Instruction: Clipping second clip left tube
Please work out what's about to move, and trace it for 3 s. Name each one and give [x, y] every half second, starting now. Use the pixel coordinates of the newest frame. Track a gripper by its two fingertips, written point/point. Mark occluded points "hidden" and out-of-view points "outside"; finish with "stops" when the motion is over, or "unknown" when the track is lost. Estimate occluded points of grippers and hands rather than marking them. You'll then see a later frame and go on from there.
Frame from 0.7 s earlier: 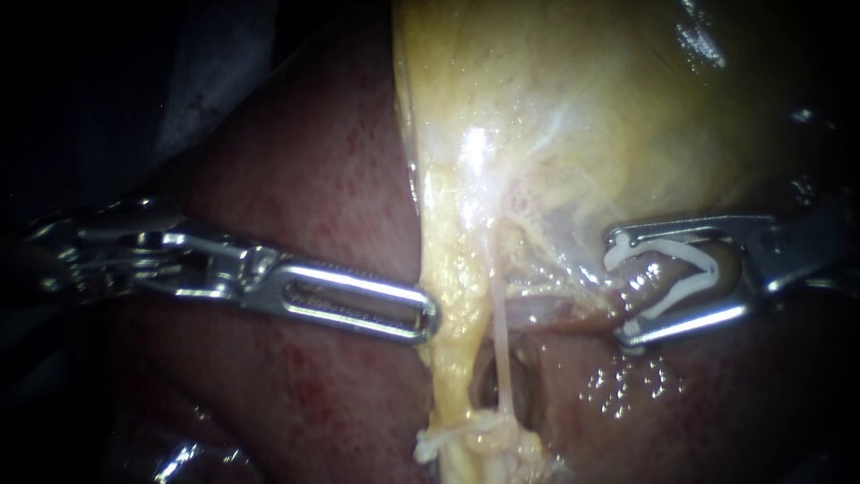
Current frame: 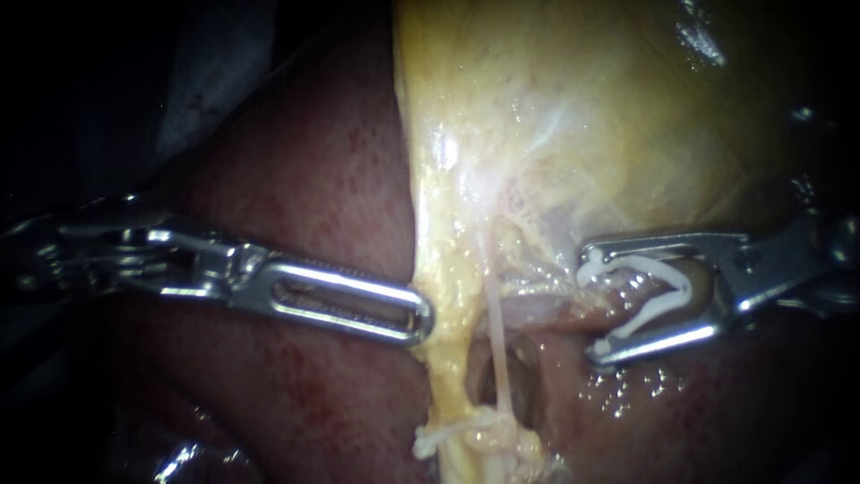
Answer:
white surgical clip: [634, 298] [532, 352] [494, 376] [457, 392] [440, 398] [424, 399] [421, 399]
yellow tissue tube: [450, 356] [430, 350] [429, 351] [428, 353] [426, 354] stops
left gripper: [431, 317]/[429, 323] [402, 293]/[399, 300] [402, 297]/[399, 303] stops
right gripper: [583, 250]/[593, 360] [485, 302]/[489, 409] [456, 329]/[452, 430] [415, 351]/[410, 445] [395, 365]/[396, 446] [381, 390]/[382, 425] [375, 396]/[375, 418]

